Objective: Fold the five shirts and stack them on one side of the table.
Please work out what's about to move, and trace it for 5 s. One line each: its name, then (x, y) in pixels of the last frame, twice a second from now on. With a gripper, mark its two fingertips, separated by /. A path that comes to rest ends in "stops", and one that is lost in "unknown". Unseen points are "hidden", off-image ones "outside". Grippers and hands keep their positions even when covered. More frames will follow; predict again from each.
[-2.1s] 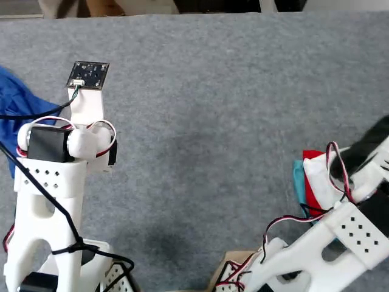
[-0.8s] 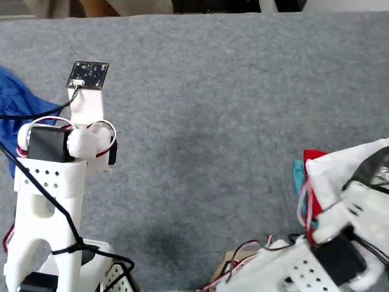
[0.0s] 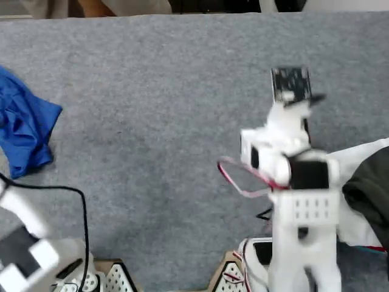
blue printed T-shirt: (21, 122) (21, 122) (21, 122) (96, 119) (102, 124) (109, 129) (112, 133) stops
left gripper: outside (2, 122)/(1, 133) (13, 105)/(11, 108) (126, 88)/(121, 89) (97, 94)/(88, 101) (68, 99)/(55, 113) (51, 104)/(36, 120) (51, 109)/(39, 120) (42, 112)/(38, 117) (37, 108)/(34, 111) (36, 106)/(33, 109)
right gripper: (267, 134)/(286, 134) (241, 100)/(254, 100) (242, 96)/(255, 96) (252, 95)/(265, 95) (254, 109)/(266, 109) (256, 123)/(267, 123) (256, 132)/(267, 132) (255, 134)/(266, 134) (255, 134)/(266, 134) (203, 138)/(216, 134) (159, 135)/(174, 129)

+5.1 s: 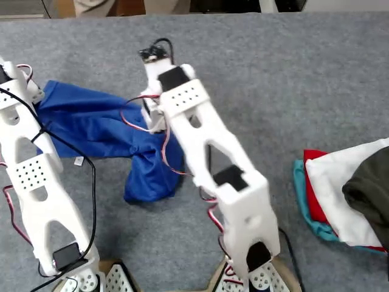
blue printed T-shirt: (112, 134) (112, 133) (112, 125) (107, 84) (226, 137) (205, 141) (128, 149) (144, 156) (157, 162) stops
left gripper: (36, 106)/(33, 109) (36, 106)/(33, 109) (15, 91)/(12, 94) outside outside (8, 176)/(2, 181) (18, 192)/(8, 196) (29, 194)/(15, 198) (47, 192)/(33, 199) (93, 188)/(89, 198) (133, 212)/(125, 210)
right gripper: (152, 134)/(167, 128) (152, 135)/(157, 133) (165, 92)/(170, 90) (211, 37)/(216, 32) (263, 65)/(268, 60) (197, 102)/(203, 96) (137, 98)/(143, 89) (184, 101)/(190, 96) (220, 106)/(227, 101) (219, 114)/(230, 103) (238, 110)/(251, 100)

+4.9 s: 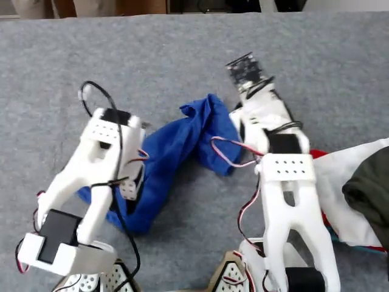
blue printed T-shirt: (158, 163) (159, 163) (159, 163) (160, 161) (162, 145) (160, 146) (159, 146) (157, 146) stops
left gripper: (132, 212)/(124, 209) (137, 216)/(130, 214) (142, 220)/(136, 219) (148, 209)/(143, 210) (103, 141)/(98, 142) (111, 142)/(87, 152) (106, 143)/(87, 149) (100, 136)/(83, 140) (91, 131)/(79, 136) (89, 131)/(81, 134) (83, 126)/(78, 128)
right gripper: (233, 112)/(246, 101) (261, 102)/(275, 94) (289, 93)/(304, 87) (306, 87)/(322, 83) (305, 87)/(321, 83) (301, 85)/(317, 81) (301, 85)/(317, 81) (301, 85)/(317, 81) (297, 84)/(314, 80) (296, 83)/(312, 79) (295, 78)/(312, 75)

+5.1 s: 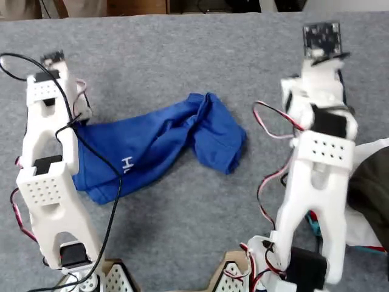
blue printed T-shirt: (155, 145) (143, 137) (122, 132) (122, 134) (122, 134) (122, 135) (122, 138) (124, 145) (127, 155) stops
left gripper: (81, 125)/(77, 127) (67, 92)/(62, 94) (27, 66)/(23, 69) (29, 72)/(25, 75) (27, 73)/(23, 76) (26, 76)/(22, 79) (28, 82)/(24, 85) (26, 86)/(22, 89) (24, 89)/(19, 91) (26, 89)/(21, 91) (29, 89)/(24, 91)
right gripper: (295, 77)/(312, 74) (228, 70)/(243, 68) (187, 102)/(200, 100) (189, 114)/(201, 111) (194, 120)/(205, 117) (197, 126)/(206, 123) (200, 130)/(205, 128) (209, 166)/(214, 163) (218, 192)/(226, 187) (206, 143)/(218, 137) (189, 119)/(202, 116)

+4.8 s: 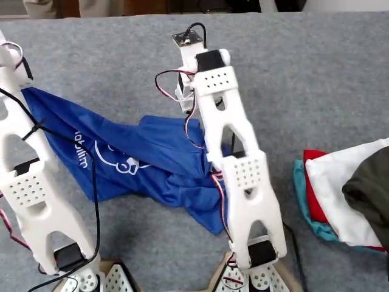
blue printed T-shirt: (129, 157) (129, 157) (129, 157) (129, 156) (137, 147) (124, 141) (111, 140) (109, 142) (108, 145) (110, 149) (112, 151)
left gripper: (29, 89)/(24, 91) (29, 89)/(24, 91) (30, 89)/(25, 91) (31, 88)/(27, 91) (32, 87)/(27, 89) (15, 60)/(11, 63) (6, 46)/(2, 50) (11, 49)/(6, 53) (19, 58)/(15, 61) (26, 73)/(21, 76) (34, 89)/(27, 93)
right gripper: (189, 117)/(202, 114) (189, 123)/(202, 120) (192, 122)/(201, 120) (195, 120)/(200, 119) (214, 82)/(219, 80) (239, 21)/(246, 18) (228, 34)/(241, 30) (157, 84)/(170, 77) (139, 117)/(151, 110) (148, 119)/(161, 113) (150, 117)/(162, 112)

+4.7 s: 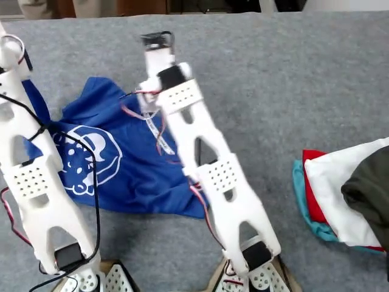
blue printed T-shirt: (111, 150) (113, 152) (115, 153) (115, 154) (115, 155) (115, 155) (122, 158) (122, 159) (122, 160) (124, 162) (131, 167)
left gripper: (27, 80)/(22, 83) (38, 95)/(30, 99) (49, 109)/(37, 115) (58, 119)/(47, 123) (64, 126)/(56, 128) (63, 129)/(57, 131) (73, 138)/(67, 139) (75, 141)/(70, 142) (77, 144)/(72, 145) (80, 147)/(75, 149) (86, 151)/(80, 153)
right gripper: (148, 114)/(160, 109) (151, 119)/(163, 113) (154, 123)/(166, 118) (148, 120)/(160, 114) (142, 119)/(153, 113) (145, 129)/(151, 126) (172, 128)/(177, 126) (165, 132)/(170, 129) (158, 136)/(163, 133) (156, 139)/(161, 136) (175, 141)/(181, 138)

